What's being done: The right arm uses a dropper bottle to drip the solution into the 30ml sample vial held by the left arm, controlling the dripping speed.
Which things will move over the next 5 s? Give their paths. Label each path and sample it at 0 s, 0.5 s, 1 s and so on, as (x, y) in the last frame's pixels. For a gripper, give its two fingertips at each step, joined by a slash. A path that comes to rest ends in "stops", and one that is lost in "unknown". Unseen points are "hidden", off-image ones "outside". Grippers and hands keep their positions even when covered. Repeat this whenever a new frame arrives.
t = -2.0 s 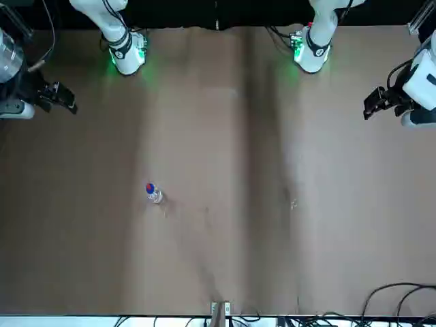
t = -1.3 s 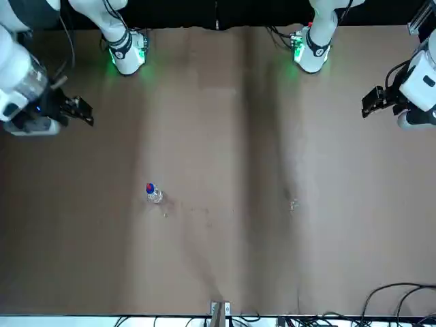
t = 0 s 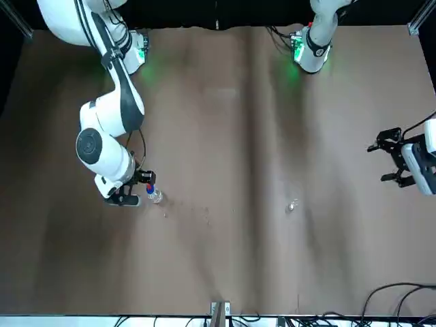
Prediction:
right gripper: (367, 151)/(381, 180) (353, 165)/(360, 197) (332, 185)/(337, 217) (311, 195)/(314, 223) (302, 196)/(304, 223) (298, 196)/(299, 222) (296, 195)/(297, 221) (294, 194)/(294, 220) (292, 195)/(293, 219) (291, 196)/(291, 217) (290, 197)/(290, 215)

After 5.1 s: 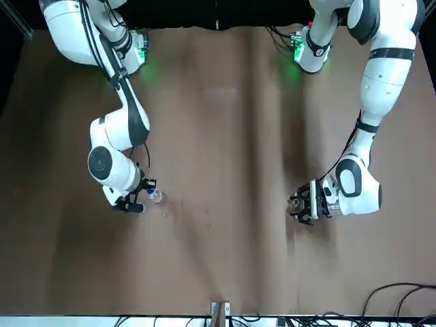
glass dropper with red bulb: (153, 192) (153, 192) (153, 192) (153, 192) (153, 192) (154, 191) (152, 187) (151, 186) (150, 185) (148, 183) (149, 178)
clear glass sample vial: (292, 205) (292, 205) (292, 205) (292, 205) (285, 204) (276, 202) (260, 196) (234, 186) (222, 179) (216, 176) (215, 176)
left gripper: (152, 189)/(154, 185) (152, 189)/(154, 185) (152, 189)/(154, 185) (152, 189)/(154, 185) (152, 189)/(154, 185) (151, 188)/(153, 184) (148, 183)/(150, 179) (147, 183)/(149, 179) (145, 182)/(147, 179) (143, 180)/(145, 176) (144, 174)/(146, 170)
right gripper: (290, 198)/(290, 215) (289, 199)/(289, 213) (289, 200)/(289, 212) (288, 201)/(288, 210) (281, 200)/(281, 210) (271, 198)/(272, 208) (255, 191)/(256, 202) (230, 181)/(230, 192) (219, 176)/(217, 188) (213, 173)/(212, 186) (212, 174)/(211, 186)

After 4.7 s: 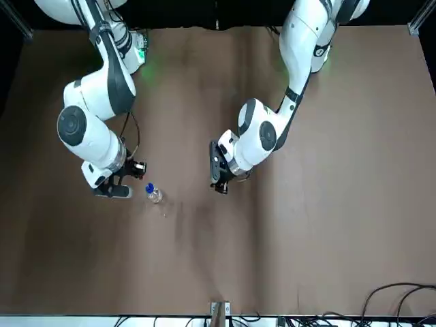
glass dropper with red bulb: (146, 182) (152, 175) (161, 171) (170, 167) (177, 165) (183, 164) (189, 163) (192, 163) stops
clear glass sample vial: (215, 175) (215, 176) (211, 174) (208, 172) (206, 171) stops
left gripper: (141, 178)/(143, 174) (147, 170)/(149, 167) (156, 166)/(158, 163) (165, 162)/(167, 159) (172, 160)/(173, 157) (177, 159)/(179, 156) (183, 158)/(185, 155) (186, 158)/(188, 155) stops
right gripper: (212, 173)/(211, 185) (212, 174)/(211, 187) (209, 172)/(207, 184) (205, 169)/(204, 182) (203, 169)/(202, 181) stops

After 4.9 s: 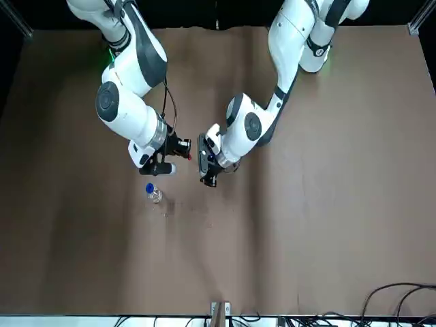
glass dropper with red bulb: (194, 163) (194, 164) (194, 164) (193, 164) (190, 163) (179, 164) (161, 168) (147, 175) (140, 180) (143, 183) (145, 184)
clear glass sample vial: (204, 171) (204, 171) (204, 171) (204, 171) (205, 173) (209, 179) (218, 187) (242, 197) (264, 205) (280, 212) (291, 216)
left gripper: (189, 158)/(190, 155) (189, 159)/(190, 155) (188, 159)/(189, 156) (187, 160)/(188, 156) (184, 158)/(185, 155) (172, 160)/(173, 156) (155, 164)/(156, 161) (140, 171)/(142, 167) (134, 177)/(135, 174) (137, 181)/(139, 177) (140, 182)/(142, 178)
right gripper: (201, 168)/(200, 181) (201, 168)/(200, 181) (201, 168)/(200, 181) (201, 168)/(200, 181) (202, 170)/(201, 183) (207, 176)/(206, 188) (216, 184)/(215, 196) (239, 193)/(237, 204) (260, 201)/(259, 211) (277, 207)/(276, 218) (289, 212)/(288, 222)

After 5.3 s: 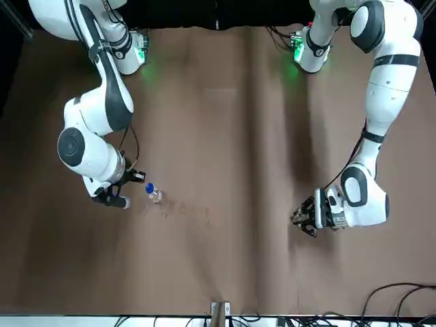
clear glass sample vial: (296, 218) (283, 214) (285, 215) stops
left gripper: (142, 183)/(144, 179) (142, 183)/(144, 180) (145, 185)/(147, 181) (145, 185)/(147, 181) (126, 175)/(128, 171) (107, 165)/(108, 160) (87, 151)/(89, 146) (78, 129)/(80, 123) (85, 128)/(87, 122) (83, 125)/(84, 119) (73, 122)/(75, 117)
right gripper: (294, 213)/(293, 223) (281, 209)/(281, 220) (283, 206)/(282, 223) (286, 201)/(285, 227) (293, 199)/(296, 226) (301, 196)/(306, 225) (308, 192)/(316, 222) (315, 179)/(326, 200) (330, 154)/(336, 165) (344, 125)/(344, 130) (350, 122)/(352, 127)

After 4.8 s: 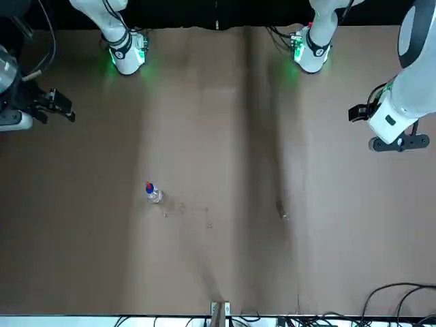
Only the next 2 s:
right gripper: (349, 116)/(350, 121) (352, 132)/(355, 137) (355, 133)/(359, 139) (359, 133)/(362, 139) (362, 133)/(365, 139)

